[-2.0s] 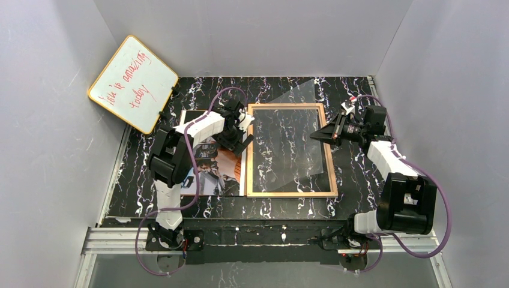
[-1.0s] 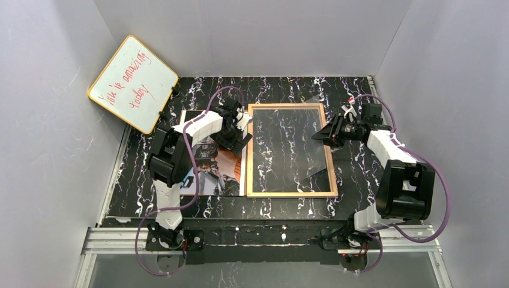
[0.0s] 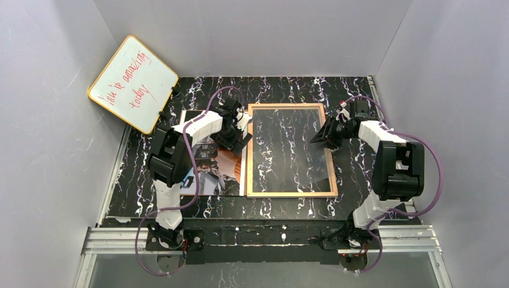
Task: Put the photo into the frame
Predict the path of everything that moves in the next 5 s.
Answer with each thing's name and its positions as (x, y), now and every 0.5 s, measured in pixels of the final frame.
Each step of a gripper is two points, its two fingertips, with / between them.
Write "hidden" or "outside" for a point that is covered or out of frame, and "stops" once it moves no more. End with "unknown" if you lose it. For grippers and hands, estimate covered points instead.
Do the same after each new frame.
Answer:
clear plastic sheet: (290, 150) (290, 146) (288, 142) (285, 138) (284, 140) (290, 149) stops
robot's left gripper: (222, 146)/(238, 156) (221, 136)/(238, 143) (221, 139)/(238, 145) (212, 134)/(229, 137) (209, 134)/(227, 136) (214, 137)/(232, 140) (213, 138)/(231, 142) (213, 138)/(230, 142) (213, 139)/(230, 143) (220, 143)/(237, 149) (222, 142)/(239, 148)
robot's right gripper: (311, 141)/(315, 145) (307, 133)/(307, 134) (306, 125)/(306, 125) (302, 116)/(302, 116) (299, 129)/(299, 129) (305, 144)/(305, 144) (308, 142)/(308, 142) (310, 140)/(310, 140) (310, 139)/(310, 139) (308, 140)/(308, 140) (308, 136)/(308, 136)

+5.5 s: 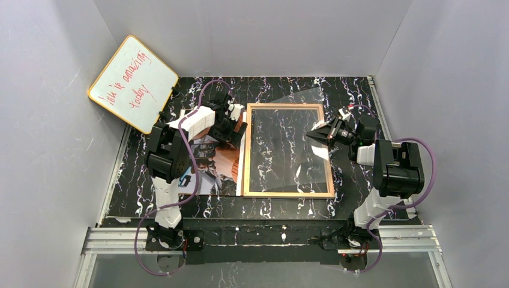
clear plastic sheet: (289, 144) (287, 141) (285, 139) (283, 138) (281, 135) (282, 137) (286, 140) stops
robot's right gripper: (308, 133)/(308, 133) (301, 130)/(301, 130) (296, 128)/(296, 128) (293, 126)/(293, 126) (288, 120)/(288, 120) (291, 124)/(291, 124) (300, 129)/(300, 129) (306, 135)/(306, 135) (306, 135)/(306, 135) (303, 132)/(303, 132) (302, 128)/(302, 128)

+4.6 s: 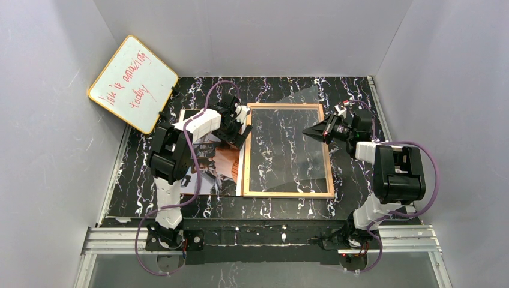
robot's right gripper: (303, 131)/(303, 131) (302, 129)/(302, 129) (297, 129)/(297, 129) (299, 128)/(299, 128) (303, 133)/(303, 133) (304, 136)/(304, 136) (305, 136)/(305, 136) (304, 137)/(304, 137) (300, 136)/(301, 136) (298, 135)/(307, 142) (299, 137)/(311, 144)

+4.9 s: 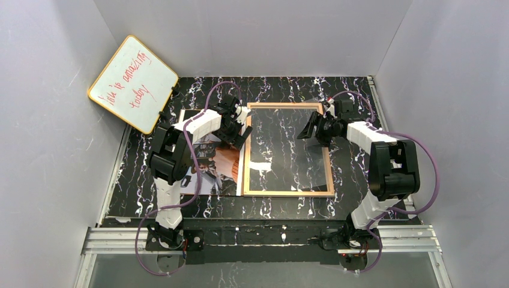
clear plastic sheet: (288, 149) (288, 149) (288, 149) (288, 149) (288, 149) (288, 149) (288, 149) (290, 149) (297, 148) stops
wooden picture frame: (287, 149) (287, 149) (287, 149) (287, 149) (287, 149) (287, 149) (287, 149) (290, 149) (297, 148) stops
robot's left gripper: (226, 141)/(242, 149) (226, 141)/(242, 149) (226, 141)/(242, 149) (226, 141)/(242, 149) (226, 141)/(242, 149) (226, 141)/(242, 149) (226, 141)/(242, 149) (231, 137)/(247, 145) (241, 130)/(257, 138) (186, 109)/(205, 112) (155, 136)/(172, 142)
robot's right gripper: (298, 137)/(309, 144) (302, 136)/(317, 142) (303, 136)/(321, 142) (305, 135)/(324, 141) (307, 134)/(326, 140) (304, 138)/(322, 144) (303, 138)/(320, 144) (306, 123)/(324, 130) (304, 126)/(320, 136) (249, 118)/(266, 124) (236, 124)/(253, 128)

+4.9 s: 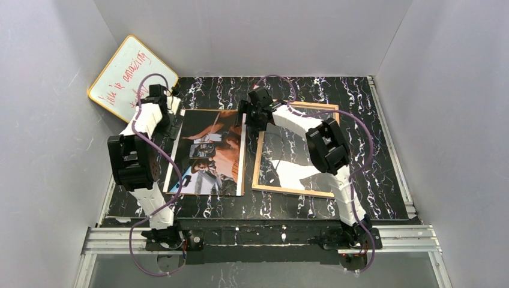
robot's left gripper: (153, 134)/(171, 139) (161, 135)/(174, 140) (169, 135)/(181, 140) stops
robot's right gripper: (236, 125)/(252, 129) (238, 123)/(255, 127) (235, 119)/(250, 123) (232, 121)/(247, 122) (232, 124)/(246, 123) (231, 126)/(246, 124) (231, 128)/(244, 125) (232, 122)/(240, 121) (243, 116)/(256, 117) (241, 117)/(252, 119) (246, 120)/(247, 120)

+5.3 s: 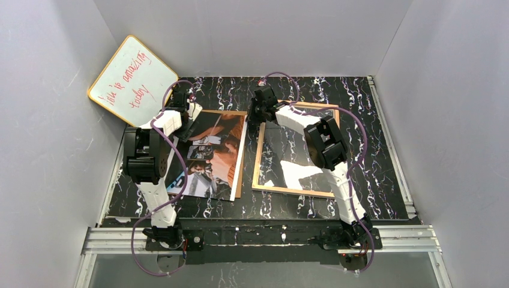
printed photo: (205, 155) (204, 154) (204, 155) (204, 157) (204, 157) (204, 157) (204, 157) (204, 157) (205, 157) (206, 157) (311, 100)
robot's left gripper: (171, 134)/(181, 140) (163, 130)/(182, 138) (160, 134)/(179, 141) (153, 125)/(174, 133) (149, 133)/(167, 139) (156, 141)/(170, 147) (156, 141)/(170, 148) (156, 140)/(170, 148) (156, 140)/(169, 148) (152, 136)/(171, 145) (151, 128)/(172, 135)
robot's right gripper: (247, 120)/(247, 120) (241, 113)/(241, 113) (241, 108)/(241, 108) (271, 73)/(280, 74) (239, 125)/(254, 127) (239, 120)/(253, 123) (241, 118)/(250, 121) (244, 119)/(245, 120) (243, 119)/(243, 119) (243, 112)/(243, 112) (344, 66)/(344, 66)

